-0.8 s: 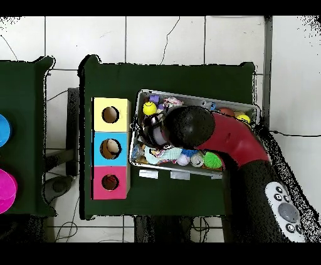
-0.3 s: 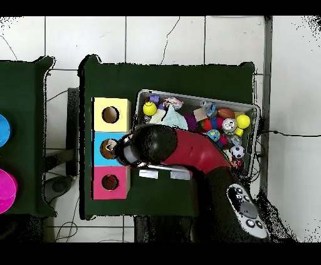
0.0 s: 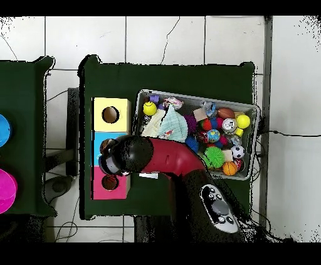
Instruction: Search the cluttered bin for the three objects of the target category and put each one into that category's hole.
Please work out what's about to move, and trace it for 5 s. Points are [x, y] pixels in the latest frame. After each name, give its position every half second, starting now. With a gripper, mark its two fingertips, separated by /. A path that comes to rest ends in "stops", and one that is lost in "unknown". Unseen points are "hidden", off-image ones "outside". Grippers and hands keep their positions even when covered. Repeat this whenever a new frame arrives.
gripper: [118, 160]/[118, 160] [104, 170]/[104, 170] [103, 172]/[103, 172] [103, 172]/[103, 173] [108, 175]/[108, 175] [116, 178]/[116, 178] [116, 178]/[117, 178] [116, 175]/[119, 181] [120, 175]/[123, 185] [120, 185]/[124, 195] [142, 184]/[148, 193]

